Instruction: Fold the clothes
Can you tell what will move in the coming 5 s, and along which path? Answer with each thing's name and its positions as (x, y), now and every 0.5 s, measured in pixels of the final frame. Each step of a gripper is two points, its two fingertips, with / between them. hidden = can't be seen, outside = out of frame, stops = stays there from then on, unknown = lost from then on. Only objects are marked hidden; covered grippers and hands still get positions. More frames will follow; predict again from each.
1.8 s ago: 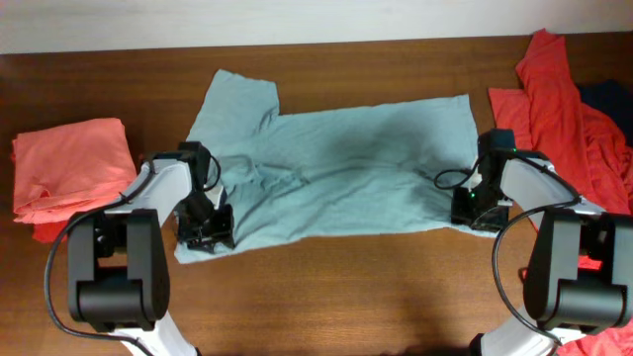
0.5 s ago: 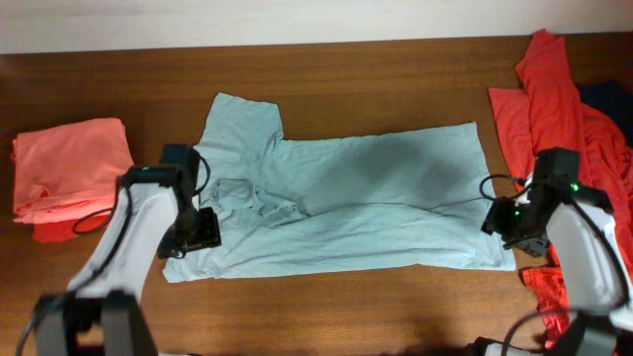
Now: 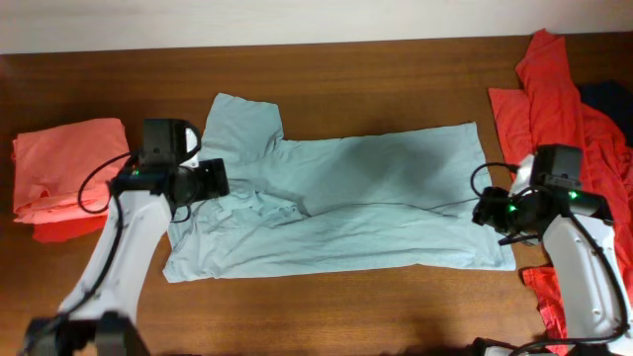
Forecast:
light blue T-shirt: (330, 203) (330, 203) (330, 203) (330, 203) (330, 203) (330, 203) (330, 203) (330, 203) (330, 203) (332, 208) (334, 219)
robot's left gripper: (186, 184)/(223, 177) (187, 115)/(220, 116) (200, 124)/(231, 125) (204, 132)/(230, 133) (221, 136)/(221, 136) (223, 140)/(223, 140) (222, 140)/(222, 140) (222, 139)/(222, 139) (222, 139)/(222, 139) (215, 142)/(215, 142) (199, 179)/(199, 179)
robot's right gripper: (473, 211)/(502, 223) (462, 210)/(492, 219) (462, 210)/(492, 219) (461, 211)/(492, 220) (462, 211)/(492, 220) (468, 170)/(497, 177) (461, 125)/(490, 130) (456, 120)/(483, 125) (464, 127)/(468, 127) (485, 140)/(486, 140) (496, 170)/(496, 170)

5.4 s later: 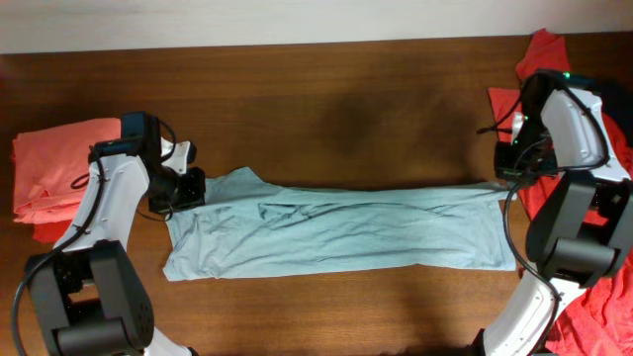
robot's left gripper: (202, 201)/(202, 201) (203, 215)/(203, 215) (201, 225)/(206, 223) (193, 182)/(214, 177) (200, 189)/(219, 185) (217, 181)/(217, 181) (237, 203)/(237, 203) (258, 229)/(259, 229) (257, 224)/(270, 225) (266, 216)/(283, 220) (266, 217)/(285, 221)
robot's right gripper: (510, 191)/(512, 191) (502, 214)/(510, 215) (498, 218)/(509, 220) (465, 198)/(479, 200) (458, 197)/(473, 199) stops

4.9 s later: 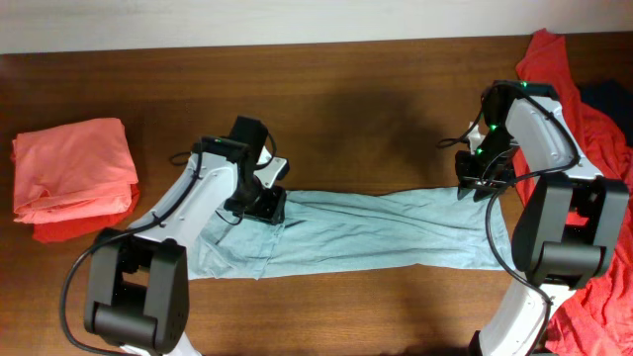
light blue T-shirt: (336, 231) (339, 231) (339, 231) (340, 231) (339, 231) (339, 231) (339, 231) (336, 231) (330, 231) (315, 231) (297, 232)
robot's left gripper: (263, 215)/(283, 219) (280, 222)/(280, 222) (315, 251)/(323, 258) (283, 230)/(286, 232) (251, 219)/(254, 219) (247, 219)/(250, 219) (247, 221)/(250, 221) (247, 221)/(250, 222) (223, 218)/(224, 218) stops
robot's right gripper: (458, 198)/(473, 199) (458, 198)/(473, 199) (458, 198)/(473, 199) (497, 192)/(514, 199) (493, 200)/(514, 209) (495, 218)/(524, 234) (480, 222)/(507, 236) (480, 226)/(481, 227) (492, 206)/(493, 206) (415, 199)/(415, 199) (343, 215)/(344, 215)

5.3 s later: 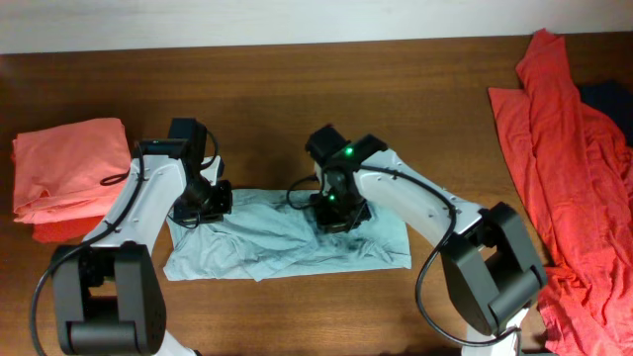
light blue T-shirt: (287, 233) (287, 233) (287, 233) (287, 233) (287, 233) (287, 233) (289, 234) (298, 236) (307, 238) (315, 240) (315, 240)
robot's right gripper: (322, 232)/(331, 230) (317, 237)/(332, 233) (356, 231)/(364, 229) (369, 225)/(375, 223) (333, 206)/(338, 205) (350, 217)/(356, 215) (376, 241)/(383, 240) (396, 266)/(403, 264) (404, 246)/(413, 245) (369, 260)/(381, 254) (361, 271)/(374, 266)

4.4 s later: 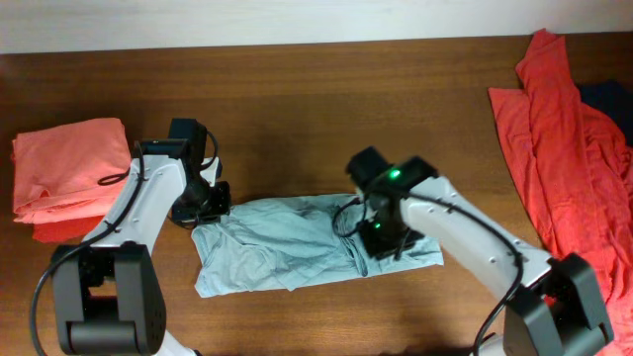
light blue T-shirt: (315, 240) (315, 240) (315, 240) (315, 240) (315, 240) (315, 240) (315, 240) (315, 240) (279, 237) (233, 225) (254, 222)
robot's left gripper: (216, 220)/(218, 219) (216, 220)/(218, 219) (216, 220)/(218, 219) (216, 220)/(218, 220) (214, 221)/(221, 219) (199, 233)/(230, 229) (198, 252)/(232, 248) (217, 242)/(219, 242) (178, 237)/(178, 237) (138, 195)/(138, 195) (201, 178)/(201, 178)
robot's right gripper: (376, 255)/(388, 250) (363, 270)/(376, 265) (364, 268)/(365, 268) (338, 264)/(338, 264) (343, 276)/(352, 270) (395, 221)/(428, 213) (412, 227)/(444, 221) (412, 228)/(445, 222) (412, 227)/(444, 222) (412, 227)/(444, 222) (438, 219)/(471, 219)

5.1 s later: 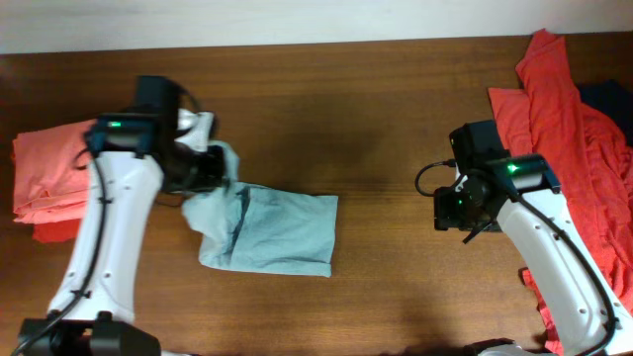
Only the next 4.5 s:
light blue T-shirt: (261, 222) (276, 228) (276, 226) (276, 226) (275, 226) (275, 225) (275, 225) (294, 238) stops
robot's left gripper: (222, 181)/(222, 181) (291, 202)/(291, 202) (313, 208)/(320, 210) (295, 200)/(298, 201) (210, 176)/(225, 175) (211, 194)/(227, 192) (211, 194)/(227, 192) (211, 194)/(228, 192) (211, 195)/(227, 193) (213, 199)/(224, 198)
robot's right gripper: (441, 218)/(474, 219) (441, 219)/(475, 220) (441, 219)/(475, 220) (429, 219)/(461, 217) (352, 237)/(378, 226) (290, 263)/(318, 250) (307, 263)/(308, 262) (337, 271)/(342, 269) (353, 266)/(354, 266) (356, 268)/(363, 268)

